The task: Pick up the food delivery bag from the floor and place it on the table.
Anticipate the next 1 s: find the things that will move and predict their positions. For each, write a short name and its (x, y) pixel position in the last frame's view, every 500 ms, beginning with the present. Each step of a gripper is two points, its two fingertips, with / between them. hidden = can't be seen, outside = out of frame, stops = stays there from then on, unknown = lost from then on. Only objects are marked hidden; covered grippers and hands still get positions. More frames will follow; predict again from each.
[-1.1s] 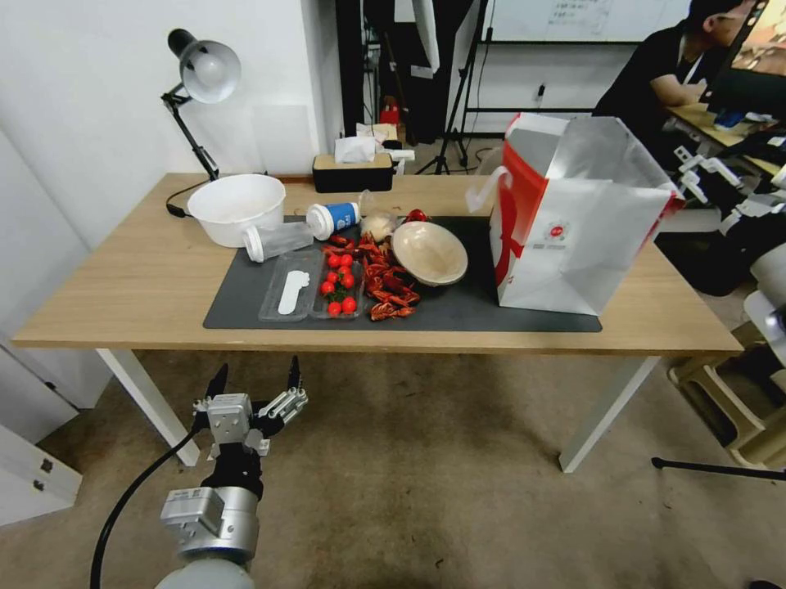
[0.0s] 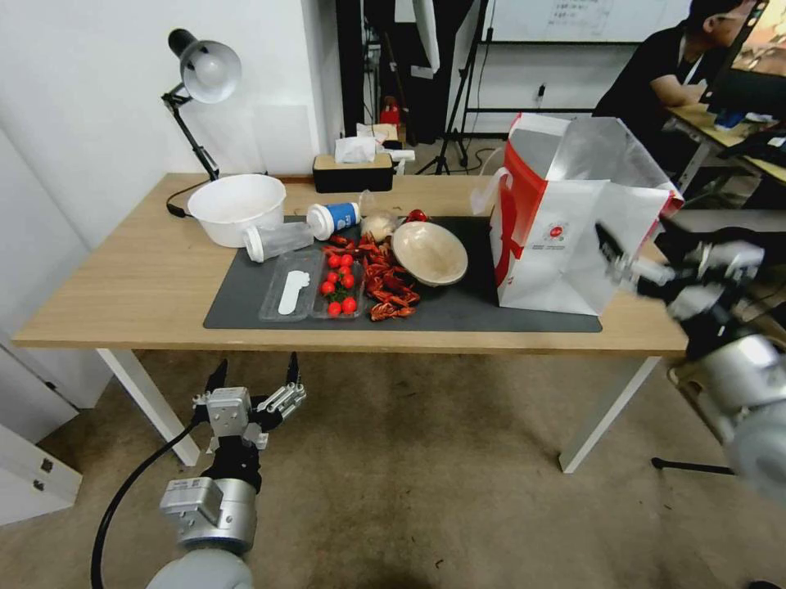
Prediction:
robot's left gripper: (231, 360)/(297, 354) (239, 365)/(303, 359) (245, 373)/(307, 369)
robot's right gripper: (657, 244)/(594, 251) (649, 337)/(585, 337) (632, 356)/(573, 353)

